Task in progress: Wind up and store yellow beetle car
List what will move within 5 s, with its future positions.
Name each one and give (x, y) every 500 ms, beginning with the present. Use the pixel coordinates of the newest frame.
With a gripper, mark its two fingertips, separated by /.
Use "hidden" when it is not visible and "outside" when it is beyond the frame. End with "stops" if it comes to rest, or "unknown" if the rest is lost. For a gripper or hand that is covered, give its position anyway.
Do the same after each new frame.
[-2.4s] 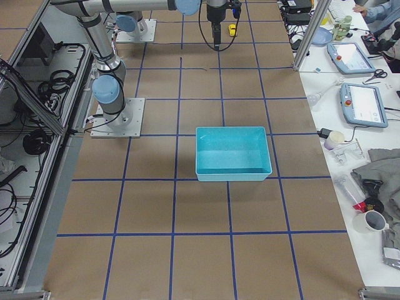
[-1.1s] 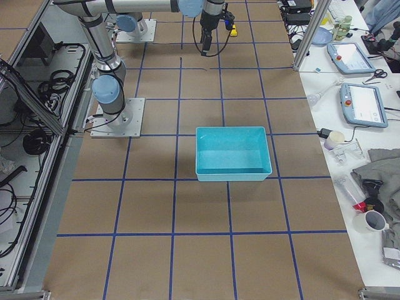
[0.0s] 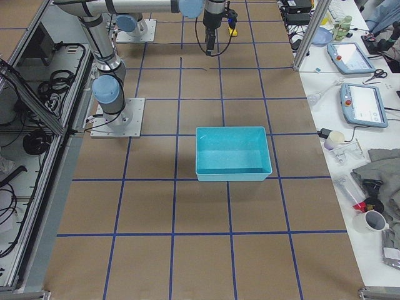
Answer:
robot's left gripper: outside outside outside outside outside/(217, 1) outside/(225, 0) (217, 5)/(231, 6) (225, 18)/(238, 18) (225, 26)/(237, 27) (226, 28)/(238, 29) (227, 29)/(236, 30)
robot's right gripper: (207, 44)/(208, 55) (209, 44)/(210, 55) (208, 44)/(209, 55) (208, 44)/(209, 55) (208, 44)/(209, 56) (208, 44)/(209, 56) (208, 44)/(209, 56) (208, 44)/(209, 56) (209, 44)/(210, 55) (215, 40)/(216, 52) (219, 38)/(221, 50)

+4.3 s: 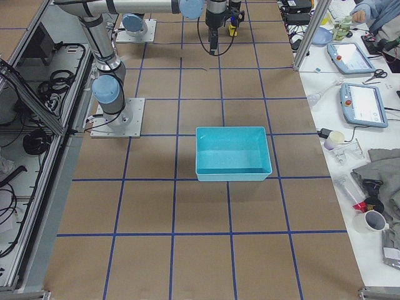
yellow beetle toy car: (233, 30) (233, 30) (233, 30) (237, 30) (237, 34) (235, 42) (234, 42) (233, 37) (233, 31) (232, 36) (231, 40)
robot's left gripper: (225, 28)/(237, 28) (226, 28)/(238, 29) (229, 30)/(235, 30) (234, 28)/(240, 28) (234, 39)/(240, 39) (232, 41)/(238, 42) (231, 41)/(237, 42) (231, 37)/(236, 38) (229, 32)/(235, 32) (228, 27)/(234, 27) (228, 22)/(239, 22)
robot's right gripper: (212, 42)/(213, 54) (218, 39)/(219, 51) stops

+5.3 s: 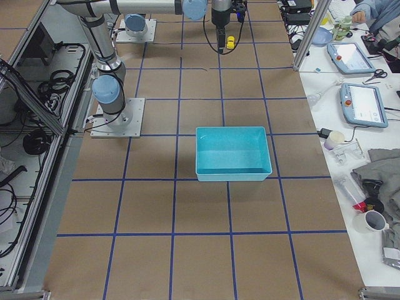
yellow beetle toy car: (231, 43) (227, 100) (225, 124) stops
robot's left gripper: (228, 16)/(240, 17) (228, 3)/(240, 6) outside/(238, 3) (230, 1)/(237, 8) outside/(232, 6) outside/(221, 3) outside/(217, 3) outside/(216, 3) outside/(216, 4) outside/(215, 2) outside/(214, 1)
robot's right gripper: (219, 41)/(220, 53) (219, 41)/(221, 53) (218, 43)/(219, 54) (217, 43)/(219, 55) (224, 50)/(226, 60) (220, 57)/(224, 67) (208, 69)/(214, 79) (211, 84)/(220, 93) (214, 95)/(225, 104) (216, 109)/(233, 113) (218, 116)/(234, 116)

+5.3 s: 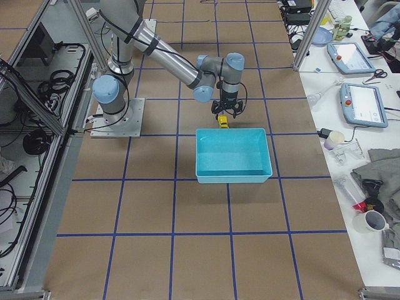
yellow beetle toy car: (223, 122) (223, 122) (224, 122) (225, 121) (231, 113) (232, 128) (233, 143) (229, 149) (226, 156) (223, 161) (223, 160)
robot's right gripper: (217, 119)/(233, 118) (216, 122)/(232, 121) (217, 124)/(228, 123) (220, 122)/(227, 121) (228, 112)/(236, 111) (234, 115)/(243, 115) (227, 141)/(236, 142) (220, 155)/(229, 155) (219, 160)/(228, 160) (217, 160)/(229, 160) (214, 151)/(233, 152)

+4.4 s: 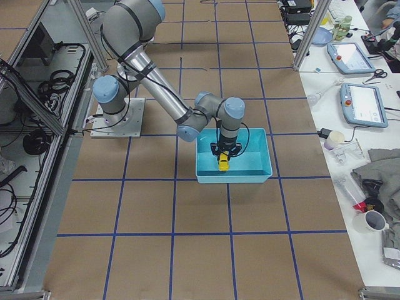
robot's right gripper: (218, 160)/(228, 160) (214, 154)/(233, 154) (222, 132)/(243, 134) (235, 101)/(258, 104) (229, 84)/(248, 93) (232, 71)/(244, 83) (234, 48)/(238, 62) (231, 33)/(231, 46) stops

